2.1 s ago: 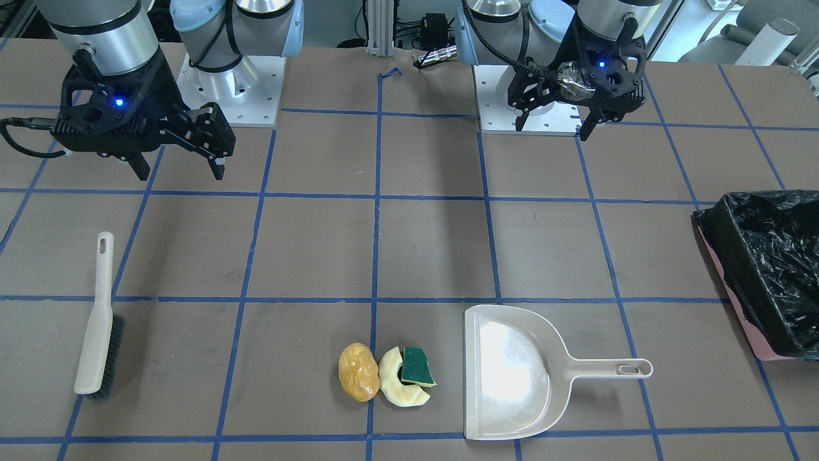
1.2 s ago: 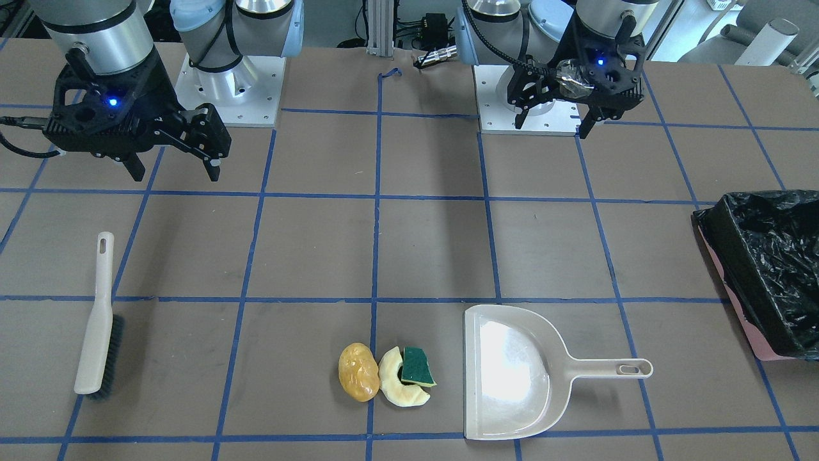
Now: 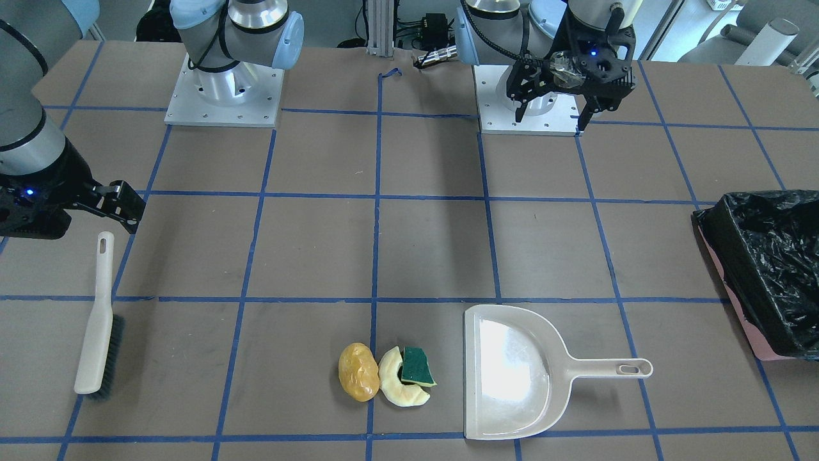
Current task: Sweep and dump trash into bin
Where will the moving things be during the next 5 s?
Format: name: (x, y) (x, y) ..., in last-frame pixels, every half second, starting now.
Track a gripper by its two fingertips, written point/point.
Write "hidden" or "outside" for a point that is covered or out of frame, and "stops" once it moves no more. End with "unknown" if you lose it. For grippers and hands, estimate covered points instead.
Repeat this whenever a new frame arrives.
white hand brush: (99, 327) (99, 327) (99, 327) (98, 328) (98, 330) (99, 333) (173, 346) (248, 358) (310, 365) (337, 353) (367, 345)
yellow-brown potato: (358, 371) (358, 371) (358, 371) (358, 371) (358, 371) (358, 371) (359, 371) (359, 371) (362, 371) (374, 370) (393, 368)
pale yellow curved scrap: (399, 380) (399, 380) (399, 380) (399, 380) (399, 380) (399, 380) (399, 380) (399, 380) (402, 381) (411, 383) (426, 387)
green and yellow sponge: (417, 368) (417, 368) (417, 368) (417, 368) (417, 368) (417, 368) (417, 368) (417, 368) (420, 368) (429, 372) (445, 377)
robot's left gripper: (576, 128)/(519, 120) (576, 130)/(519, 121) (576, 130)/(519, 121) (579, 133)/(522, 124) (580, 138)/(523, 129) (583, 145)/(526, 132) (622, 166)/(567, 145) (644, 186)/(596, 153) (642, 228)/(612, 184) (646, 275)/(622, 227) (648, 310)/(623, 260)
robot's right gripper: (131, 229)/(68, 225) (85, 230)/(25, 232) (114, 246)/(62, 255) (134, 255)/(86, 265) (115, 261)/(99, 264) (113, 264)/(97, 266) (181, 278)/(164, 277) (268, 291)/(252, 290) (329, 287)/(314, 285) (364, 276)/(350, 274) (377, 276)/(363, 273)

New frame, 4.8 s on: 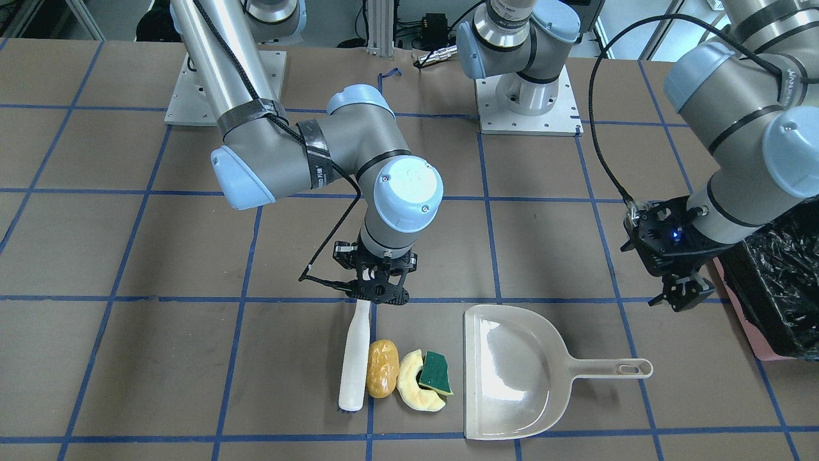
white hand brush: (356, 346) (391, 343) (426, 341) (450, 342) (463, 346) (477, 350) (492, 353) (452, 364) (408, 375) (362, 399) (317, 438)
white dustpan: (525, 371) (538, 374) (551, 376) stops
yellow-brown potato: (381, 369) (417, 367) (453, 366) (477, 363) (489, 359) (500, 358) (485, 356) (455, 391) (426, 429) (409, 450) (409, 449)
pale yellow curved scrap: (417, 384) (446, 393) (476, 403) (491, 409) (494, 411) (496, 413) (495, 413) (493, 410) (490, 407) stops
green and yellow sponge: (435, 374) (465, 384) (496, 395) (511, 400) stops
robot's left gripper: (648, 300)/(623, 251) (644, 331)/(618, 280) (651, 374)/(626, 320) (632, 386)/(614, 332) (631, 390)/(613, 336) (636, 387)/(619, 334) (633, 385)/(615, 334) (647, 382)/(627, 332) (644, 381)/(625, 331) (637, 378)/(621, 334) (629, 369)/(619, 344)
robot's right gripper: (374, 274)/(360, 272) (390, 281)/(376, 279) (427, 274)/(414, 273) (458, 273)/(444, 273) (468, 277)/(454, 277) (483, 278)/(468, 277) (514, 279)/(499, 277) (503, 281)/(488, 279) (439, 286)/(424, 284) (383, 311)/(368, 308) (330, 343)/(314, 342)

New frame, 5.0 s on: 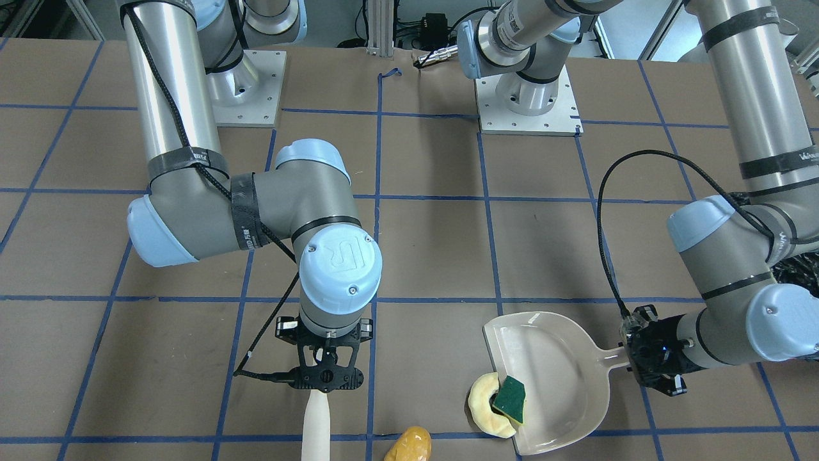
white hand brush: (316, 438) (329, 439) (342, 441) (375, 431) (427, 411) (462, 404) (470, 388) (478, 372) (406, 361) (265, 353) (124, 345)
white dustpan: (558, 378) (552, 377) (546, 377) (542, 376) (540, 376) (540, 376) (540, 376) (540, 376) (552, 374) (575, 368) (597, 362)
yellow-brown potato: (409, 449) (409, 449) (409, 449) (426, 443) (459, 431) (489, 424) (500, 421) (511, 419) (531, 415) (559, 411) (587, 407)
pale yellow curved scrap: (488, 406) (481, 404) (474, 403) (470, 401) (473, 398) (497, 382) (502, 377) (508, 372) (523, 367) (547, 362) (571, 356)
green and yellow sponge: (509, 400) (503, 399) (497, 397) (493, 396) (496, 395) (521, 385) (529, 377) (537, 369) (554, 362) (577, 356) (601, 351)
robot's left gripper: (629, 370)/(619, 343) (620, 366)/(613, 348) (611, 366)/(606, 348) (608, 366)/(602, 348) (606, 366)/(601, 348) (606, 366)/(600, 348) (606, 366)/(601, 348) (606, 366)/(601, 348) (606, 367)/(601, 349) (609, 368)/(603, 350) (657, 354)/(649, 336)
robot's right gripper: (331, 342)/(315, 341) (312, 365)/(296, 368) (323, 379)/(307, 383) (360, 364)/(345, 368) (415, 337)/(401, 340) (464, 324)/(449, 324) (516, 306)/(501, 304) (534, 294)/(519, 291) (441, 284)/(426, 281) (265, 280)/(249, 276) (137, 269)/(120, 267)

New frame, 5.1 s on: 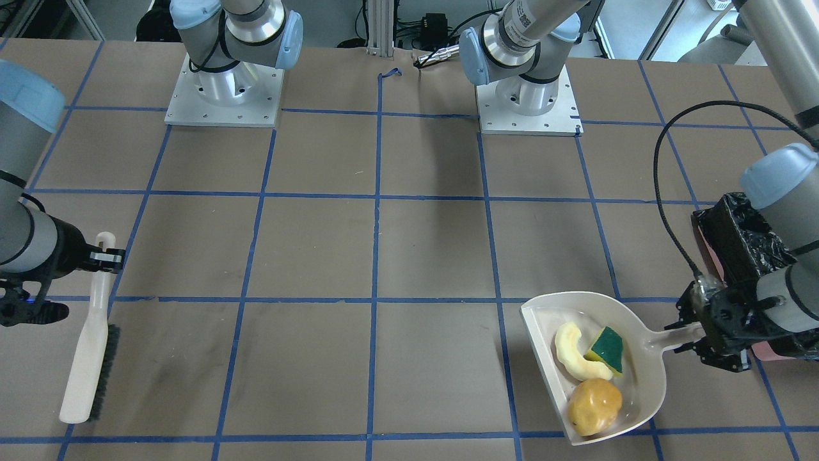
white dustpan: (603, 361) (659, 317) (715, 274) (772, 230) (792, 211) (803, 209) (809, 219) (810, 225) (808, 228) stops
yellow-brown potato: (594, 406) (660, 358) (726, 311) (792, 263) (805, 243) hidden hidden hidden hidden (806, 237) (789, 235)
pale yellow curved scrap: (577, 355) (639, 311) (701, 267) (763, 223) (793, 204) hidden hidden hidden hidden hidden (809, 206)
green and yellow sponge: (607, 350) (668, 308) (730, 267) (792, 226) hidden hidden hidden hidden hidden hidden hidden
robot's left gripper: (671, 350)/(663, 331) (736, 320)/(728, 302) (792, 281)/(784, 263) outside outside outside outside outside outside outside outside
robot's right gripper: (118, 268)/(101, 266) (88, 278)/(71, 278) (111, 274)/(95, 274) (112, 267)/(96, 267) (106, 269)/(91, 269) (109, 271)/(95, 271) (108, 270)/(93, 271) (109, 271)/(94, 272) (117, 271)/(79, 272) (107, 270)/(65, 271) (65, 250)/(9, 249)

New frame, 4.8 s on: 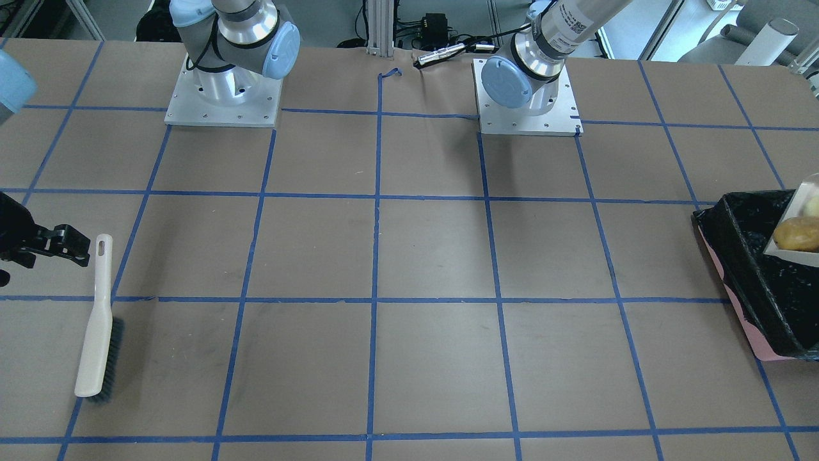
white dustpan: (801, 228) (801, 229) (802, 233) (806, 240) (810, 248) (811, 251) (812, 254) hidden hidden hidden hidden
yellow-brown potato: (799, 234) (767, 236) (746, 238) stops
pale yellow curved scrap: (811, 205) (804, 208) (790, 218) (768, 237) stops
green and yellow sponge: hidden hidden hidden hidden hidden hidden (816, 233) (810, 238) (801, 245) (791, 253) (790, 254)
robot's right gripper: (83, 261)/(32, 262) (55, 220)/outside (145, 203)/(76, 196) (172, 177)/(99, 171) (180, 167)/(109, 161) (179, 167)/(107, 161) (182, 164)/(110, 160) (195, 163)/(125, 161) stops

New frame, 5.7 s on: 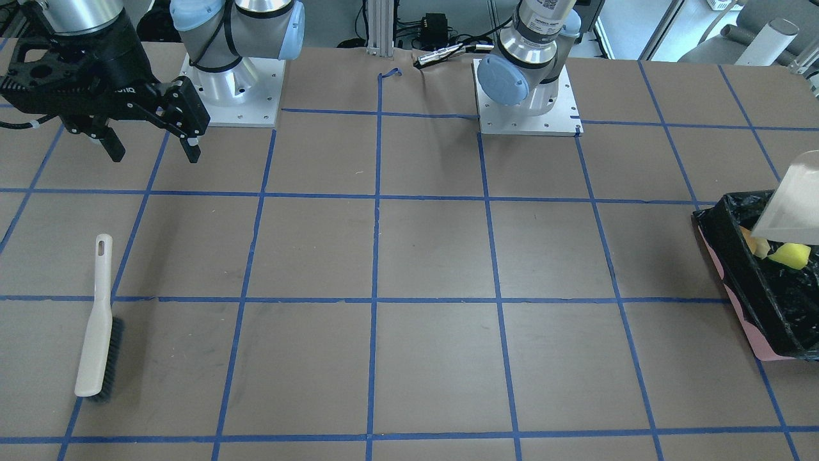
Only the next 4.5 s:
white dustpan: (796, 205) (758, 216) (718, 228) (652, 256) (593, 281) (575, 292) (557, 303) (549, 318) (542, 333) (537, 342)
robot's left gripper: outside outside (809, 237)/(803, 222) (742, 255)/(735, 238) (666, 277)/(660, 260) (635, 287)/(627, 270) (628, 289)/(620, 272) (625, 300)/(619, 283) (615, 327)/(611, 309) (608, 353)/(604, 335)

